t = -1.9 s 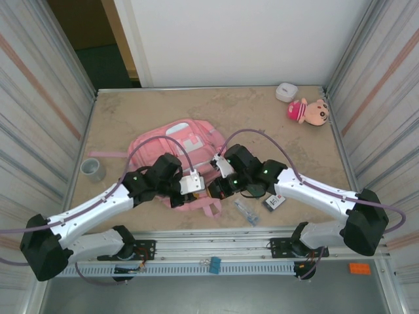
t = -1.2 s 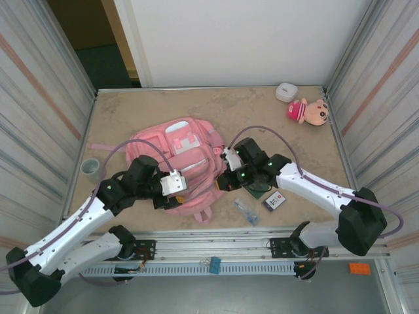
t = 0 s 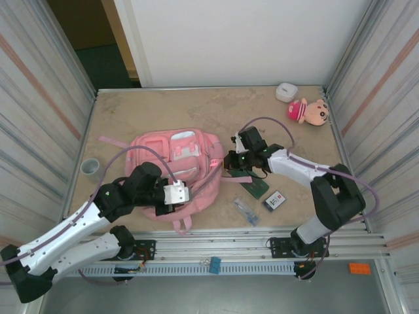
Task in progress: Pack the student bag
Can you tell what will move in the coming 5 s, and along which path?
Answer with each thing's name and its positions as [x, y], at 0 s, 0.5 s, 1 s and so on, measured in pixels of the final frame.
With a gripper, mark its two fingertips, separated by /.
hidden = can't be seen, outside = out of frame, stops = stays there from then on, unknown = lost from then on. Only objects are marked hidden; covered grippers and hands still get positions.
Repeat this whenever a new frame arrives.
pink backpack: [174, 172] [171, 168] [168, 164] [167, 164] [169, 168] [171, 172] [171, 172] [171, 172] [175, 168] [181, 163] [180, 161]
robot's left gripper: [186, 198]/[186, 198] [169, 173]/[174, 186] [170, 163]/[182, 180] [171, 165]/[180, 185] [176, 167]/[176, 168] [176, 178]/[176, 179] [177, 178]/[177, 179] [177, 178]/[177, 179] [176, 170]/[176, 170] [181, 165]/[182, 166] [182, 162]/[183, 163]
robot's right gripper: [225, 163]/[225, 163] [220, 147]/[230, 149] [241, 169]/[257, 168] [235, 171]/[250, 169] [226, 166]/[240, 160] [204, 148]/[213, 143] [197, 156]/[204, 155] [202, 150]/[203, 150] [210, 150]/[210, 150] [210, 156]/[210, 156] [203, 163]/[204, 164]

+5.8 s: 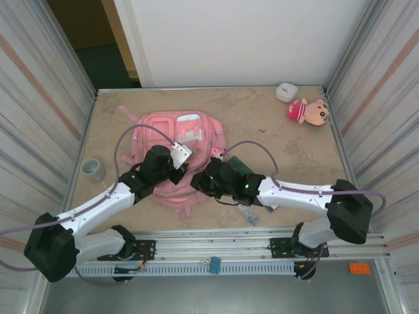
pink backpack: [179, 158] [179, 160] [179, 163] [181, 167] [181, 167] [181, 167] [183, 162] stops
robot's left gripper: [185, 159]/[186, 159] [183, 159]/[184, 159] [182, 165]/[182, 166] [184, 169]/[184, 170] [183, 170]/[183, 171] [183, 171]/[183, 172] [179, 164]/[180, 166] [168, 167]/[178, 171] [171, 183]/[185, 182] [172, 180]/[185, 176] [177, 182]/[180, 181]
robot's right gripper: [192, 180]/[195, 182] [196, 169]/[207, 173] [203, 152]/[214, 158] [196, 147]/[206, 156] [198, 152]/[208, 163] [195, 156]/[199, 163] [197, 157]/[198, 158] [191, 157]/[191, 158] stops

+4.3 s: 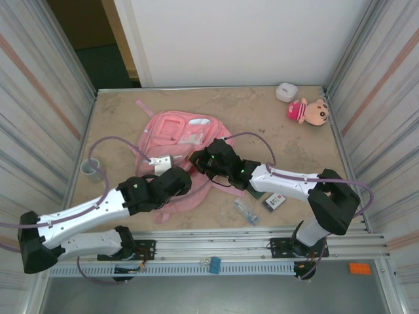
robot's left gripper: [171, 180]/[185, 176] [177, 181]/[181, 180] [176, 184]/[186, 178] [179, 185]/[188, 179] [178, 181]/[181, 179] [178, 183]/[183, 179] [182, 178]/[183, 177] [180, 178]/[186, 175] [176, 176]/[184, 174] [168, 188]/[176, 187] [165, 167]/[182, 177]
robot's right gripper: [189, 157]/[190, 158] [190, 158]/[190, 159] [189, 158]/[190, 159] [190, 159]/[191, 159] [191, 157]/[191, 158] [189, 156]/[190, 157] [185, 153]/[191, 159] [186, 160]/[186, 160] [189, 151]/[189, 152] [191, 148]/[192, 149] [199, 149]/[200, 150]

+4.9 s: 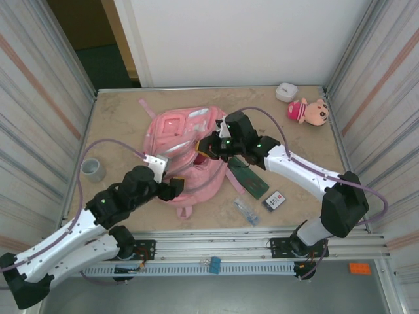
pink backpack: [186, 155] [191, 157] [197, 160] [196, 166] [196, 167] [196, 167] [196, 166] [194, 164] stops
robot's left gripper: [166, 171]/[182, 178] [167, 162]/[183, 179] [186, 168]/[187, 169] [188, 173]/[188, 173] [189, 173]/[189, 174] [189, 172]/[189, 172] [188, 169]/[188, 169] [193, 164]/[193, 164] [193, 156]/[193, 156] [194, 161]/[194, 161] [182, 159]/[190, 164]
robot's right gripper: [196, 147]/[197, 148] [203, 155]/[204, 156] [209, 151]/[212, 152] [224, 172]/[231, 165] [212, 184]/[217, 175] [214, 181]/[215, 179] [215, 176]/[215, 176] [203, 181]/[203, 180] [200, 175]/[211, 173] [202, 154]/[211, 158] [204, 155]/[204, 155]

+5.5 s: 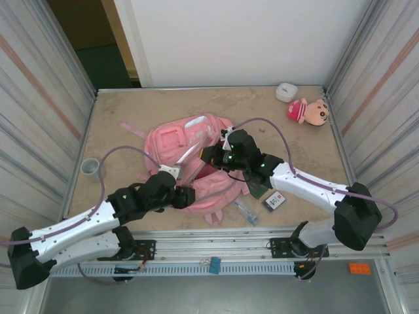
pink backpack: [195, 164] [196, 162] [198, 161] [198, 161] [198, 161] [201, 161] [203, 162] [203, 163] [206, 163] [197, 163] [188, 161]
robot's left gripper: [185, 192]/[194, 192] [190, 187]/[192, 187] [179, 184]/[179, 184] [190, 185]/[201, 189] [192, 182]/[196, 182] [182, 186]/[182, 186] [178, 186]/[178, 186] [174, 179]/[174, 179] [163, 158]/[165, 158] [140, 145]/[154, 143] [124, 146]/[140, 142]
robot's right gripper: [200, 153]/[200, 154] [199, 153]/[200, 153] [205, 150]/[206, 151] [204, 150]/[205, 151] [202, 152]/[203, 153] [207, 145]/[208, 146] [201, 150]/[209, 156] [202, 151]/[202, 151] [202, 142]/[202, 142] [190, 138]/[190, 138] [161, 135]/[162, 136]

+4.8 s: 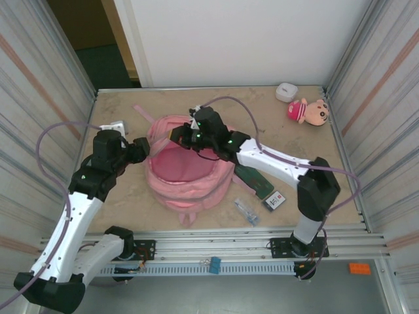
pink backpack: [190, 164] [185, 157] [185, 157] [185, 157] [185, 157] [182, 157] [179, 156] [179, 156] [176, 160] [176, 162] [178, 163]
dark green pencil case: [251, 178] [251, 178] [251, 178] [251, 178] [251, 178] [251, 178] [251, 178] [252, 177] [255, 154] [200, 170] [191, 174]
robot's left gripper: [127, 145]/[143, 141] [130, 150]/[145, 147] [156, 151]/[169, 159] [171, 151]/[180, 168] [180, 162]/[180, 163] [171, 146]/[171, 146] [165, 139]/[165, 139] [165, 139]/[165, 139] [169, 144]/[169, 144] [175, 144]/[176, 144] [178, 143]/[178, 143]
robot's right gripper: [169, 134]/[170, 134] [159, 147]/[172, 152] [209, 160]/[227, 160] [249, 168]/[268, 156] [250, 180]/[266, 167] [248, 179]/[262, 166] [251, 187]/[266, 172] [251, 186]/[263, 174] [253, 165]/[264, 154] [209, 179]/[209, 161] [202, 179]/[197, 157]

